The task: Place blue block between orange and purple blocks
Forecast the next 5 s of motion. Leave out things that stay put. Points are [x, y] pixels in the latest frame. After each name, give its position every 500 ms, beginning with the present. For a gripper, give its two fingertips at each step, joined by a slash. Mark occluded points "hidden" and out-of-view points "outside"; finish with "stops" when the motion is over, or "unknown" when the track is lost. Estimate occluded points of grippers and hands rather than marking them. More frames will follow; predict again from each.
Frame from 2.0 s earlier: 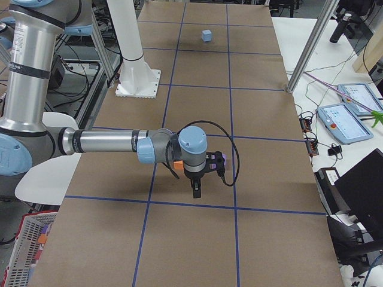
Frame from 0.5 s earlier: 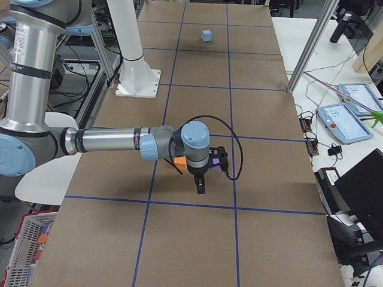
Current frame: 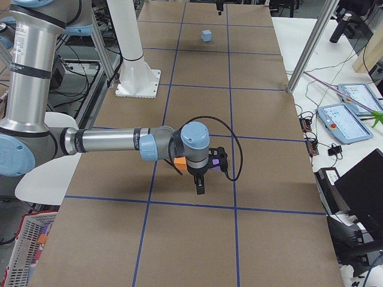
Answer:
light blue block: [206, 36] [206, 36] [206, 36] [206, 36] [206, 36] [206, 36] [209, 36] [211, 36] [213, 44] [214, 61] [210, 79]
robot's left gripper: [222, 12]/[219, 16] [213, 24]/[214, 27] [204, 31]/[206, 35] [201, 30]/[203, 35] [202, 31]/[204, 36] [204, 32]/[205, 38] [205, 33]/[206, 38] [208, 34]/[208, 38] [216, 39]/[216, 43] [215, 59]/[215, 64] [211, 77]/[211, 82]

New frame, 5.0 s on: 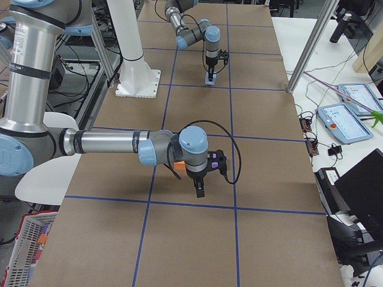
light blue block: [210, 79] hidden hidden hidden hidden [210, 83] [210, 83] [210, 83] [211, 85] [216, 99] [221, 113]
robot's left gripper: [211, 76]/[211, 82] [212, 79]/[211, 86] [223, 57]/[220, 66] [238, 23]/[234, 31] outside/[235, 5] outside outside stops
robot's right gripper: [197, 173]/[200, 193] [198, 171]/[202, 191] [212, 146]/[215, 166] [223, 101]/[223, 117] [215, 72]/[214, 84] [210, 66]/[209, 76] [210, 72]/[209, 81] [210, 78]/[209, 86] [210, 79]/[209, 86] [220, 81]/[219, 87] [230, 97]/[230, 104]

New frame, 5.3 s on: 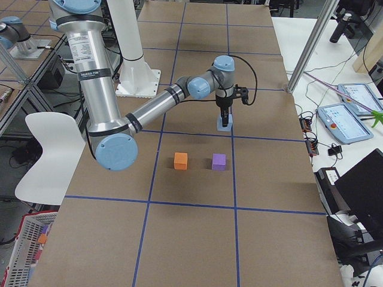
light blue block: [224, 123] [215, 139] [206, 155] [203, 158] [201, 159] [199, 161] [199, 161] hidden hidden hidden hidden
robot's right gripper: [224, 119]/[224, 127] [209, 141]/[208, 150] [206, 152]/[204, 161] [204, 152]/[202, 161] [201, 155]/[200, 164] [200, 151]/[199, 166] [205, 155]/[206, 172] [203, 176]/[205, 195] [201, 180]/[204, 201] stops

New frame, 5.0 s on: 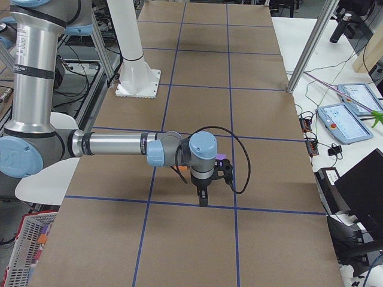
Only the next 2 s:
robot's left gripper: outside outside outside stops

